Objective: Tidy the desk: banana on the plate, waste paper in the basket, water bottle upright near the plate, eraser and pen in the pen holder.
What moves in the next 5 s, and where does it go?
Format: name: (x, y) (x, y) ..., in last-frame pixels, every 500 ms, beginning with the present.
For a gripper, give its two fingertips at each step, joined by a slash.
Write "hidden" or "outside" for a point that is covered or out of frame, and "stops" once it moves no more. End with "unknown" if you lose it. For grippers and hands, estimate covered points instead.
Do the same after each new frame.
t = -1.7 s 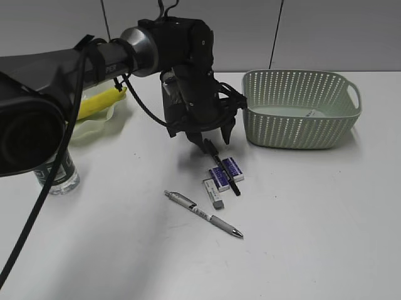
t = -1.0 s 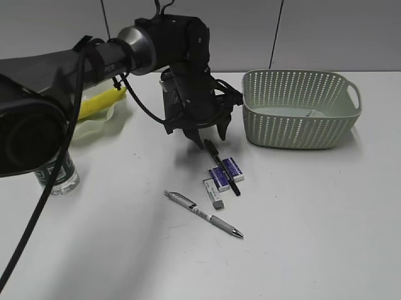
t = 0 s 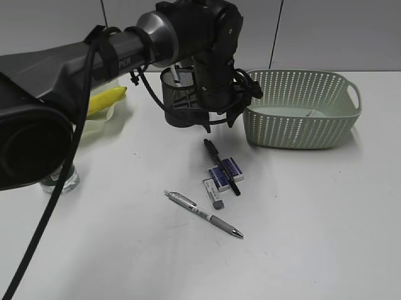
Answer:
black pen: (222, 167) (222, 167) (222, 167) (222, 167) (222, 167) (222, 167) (222, 167) (217, 162) (220, 124) (203, 45) (178, 16)
silver pen with grey grip: (204, 214) (204, 214) (204, 214) (204, 214) (204, 214) (204, 214) (204, 214) (199, 218) stops
blue and white eraser: (219, 179) (219, 179) (219, 179) (219, 179) (219, 179) (219, 179) (219, 179) (196, 181) stops
grey eraser with white sleeve: (213, 194) (213, 194) (213, 194) (213, 194) (213, 194) (213, 194) (213, 194) (195, 201) stops
robot's left gripper: (209, 127)/(227, 123) (208, 136)/(225, 132) (210, 138)/(227, 134) (214, 150)/(230, 145) (209, 153)/(225, 150) (205, 151)/(220, 147) (204, 154)/(217, 151) (210, 153)/(215, 152) (215, 121)/(220, 120) (202, 2)/(209, 1) outside

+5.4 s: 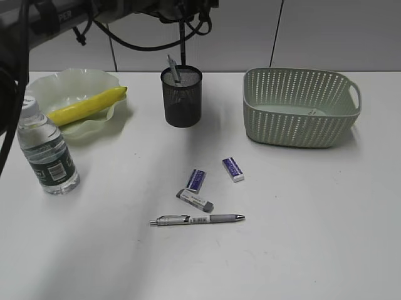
black pen: (182, 32) (183, 37) (185, 41) (187, 52) (188, 71) (185, 77) (182, 88) stops
robot's left gripper: (180, 15)/(185, 15) (186, 21)/(191, 21) (191, 22)/(196, 22) (187, 29)/(192, 29) (193, 43)/(197, 43) (184, 46)/(197, 47) (173, 3)/(190, 4) outside outside outside outside

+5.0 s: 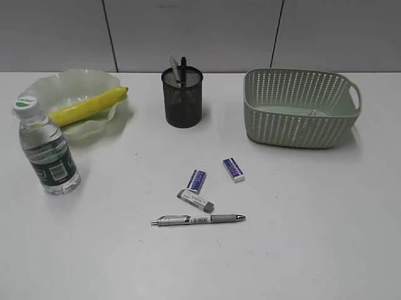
silver pen with grey grip: (197, 220) (197, 220) (197, 220) (197, 220) (197, 220) (197, 221) (193, 156) (189, 88) (186, 32) (188, 40) (185, 50)
robot's right gripper: outside outside (236, 179)/(236, 157) (189, 211)/(186, 192) (181, 228)/(180, 212) (178, 232)/(177, 217) (177, 219)/(178, 211) (119, 109)/(124, 103) (178, 6)/(186, 3) (185, 8)/(193, 7) (179, 27)/(187, 26)

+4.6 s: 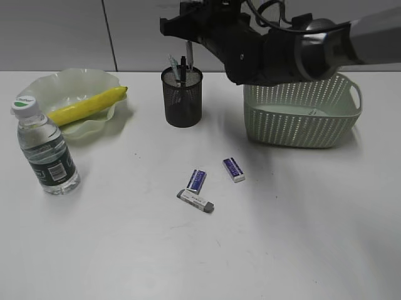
silver pen with grey grip: (189, 43) (183, 53) (181, 86) stops
robot's left gripper: outside outside outside outside outside outside outside (131, 131)/(148, 131) (221, 137)/(241, 133) (224, 160)/(244, 155) (226, 171)/(243, 167)
robot's right gripper: (185, 12)/(192, 12) (178, 32)/(188, 31) (169, 39)/(190, 35) (177, 44)/(199, 34) (331, 70)/(361, 51) outside outside stops

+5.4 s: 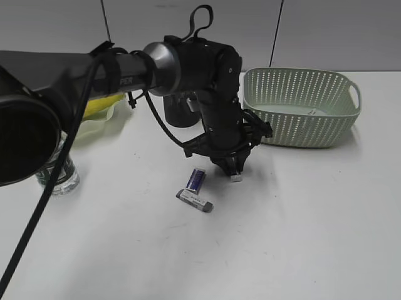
blue and white eraser: (234, 169) (204, 66) (171, 54) (176, 71) hidden hidden hidden hidden hidden hidden hidden
robot's left gripper: (230, 169)/(238, 167) (203, 69)/(213, 67) (169, 54)/(178, 52) (178, 66)/(188, 63) (170, 58)/(187, 53) outside outside/(1, 48) outside stops
robot's right gripper: outside outside outside outside outside outside outside outside (394, 161)/outside (222, 115)/(248, 113) (188, 152)/(212, 154)

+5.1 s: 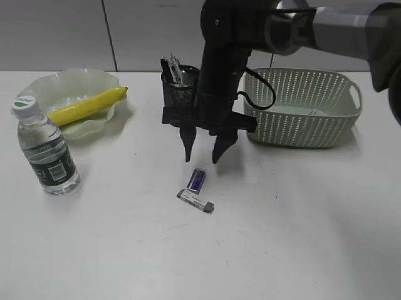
blue and white eraser: (196, 181) (199, 181) (198, 137) (192, 73) (190, 68) (187, 80) stops
robot's left gripper: outside outside outside outside outside outside outside outside outside outside (129, 135)/(149, 128)
robot's right gripper: (188, 157)/(212, 160) (186, 184)/(209, 185) (196, 166)/(207, 166) (181, 37)/(192, 37) (182, 60)/(195, 59) (188, 63)/(211, 60) (237, 5)/outside outside outside stops

